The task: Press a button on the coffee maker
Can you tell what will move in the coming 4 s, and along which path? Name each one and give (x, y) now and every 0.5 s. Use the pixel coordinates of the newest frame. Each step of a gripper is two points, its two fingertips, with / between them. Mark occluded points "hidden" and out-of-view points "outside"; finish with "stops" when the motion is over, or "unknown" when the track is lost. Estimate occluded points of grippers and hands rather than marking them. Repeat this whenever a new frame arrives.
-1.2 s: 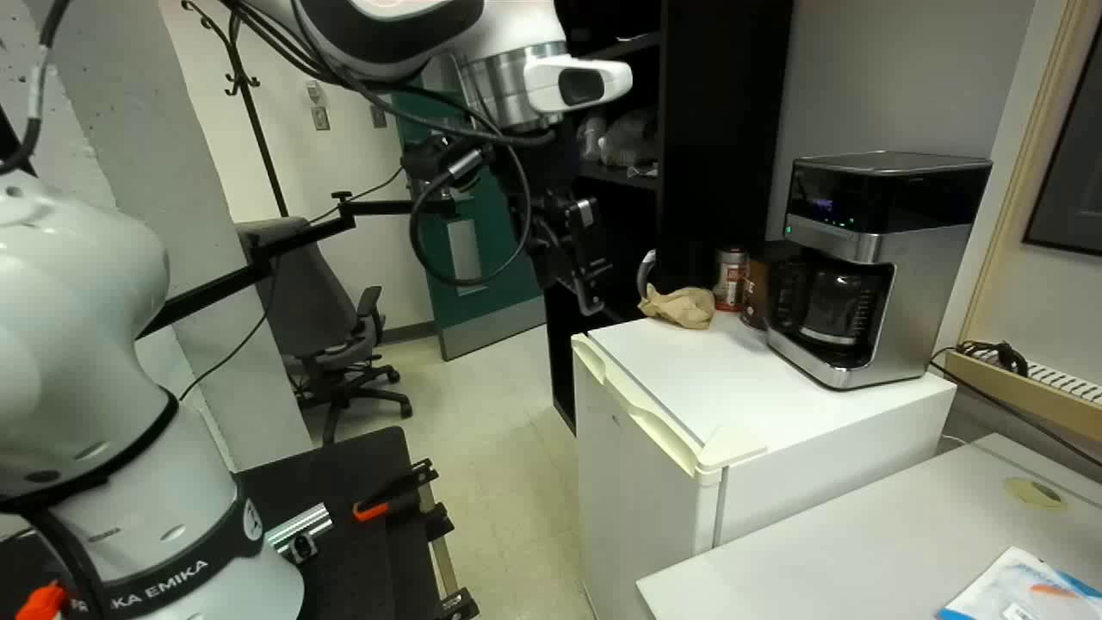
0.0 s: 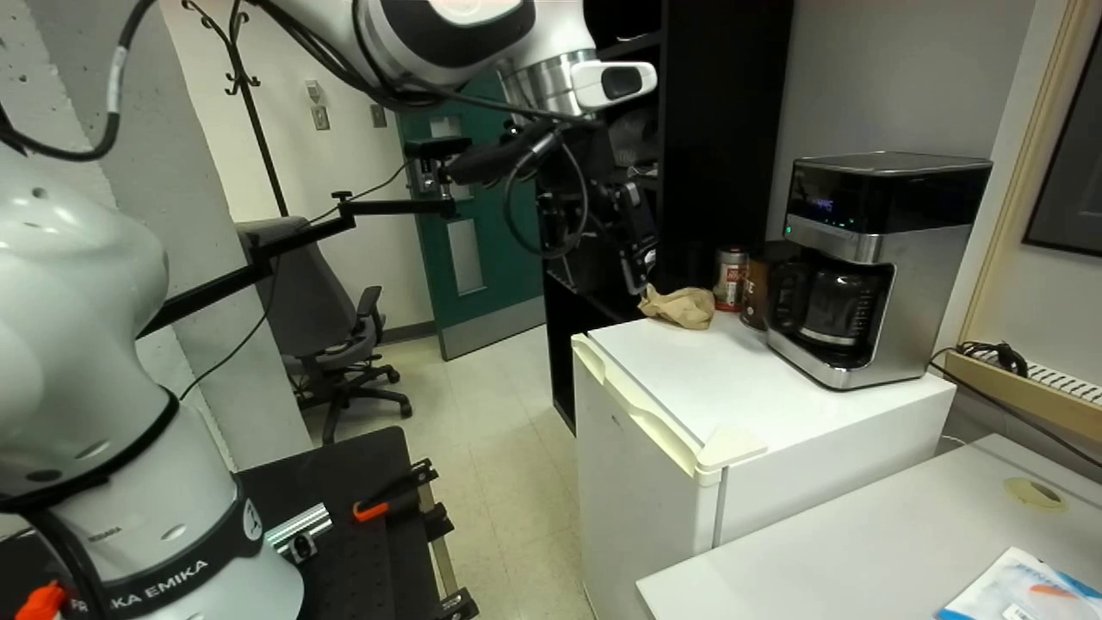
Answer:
gripper: (637, 292)/(583, 284) (697, 269)/(649, 277) (745, 257)/(734, 262) (786, 242)/(785, 242) (833, 233)/(832, 233) (850, 230)/(849, 230) (846, 237)/(846, 238) stops

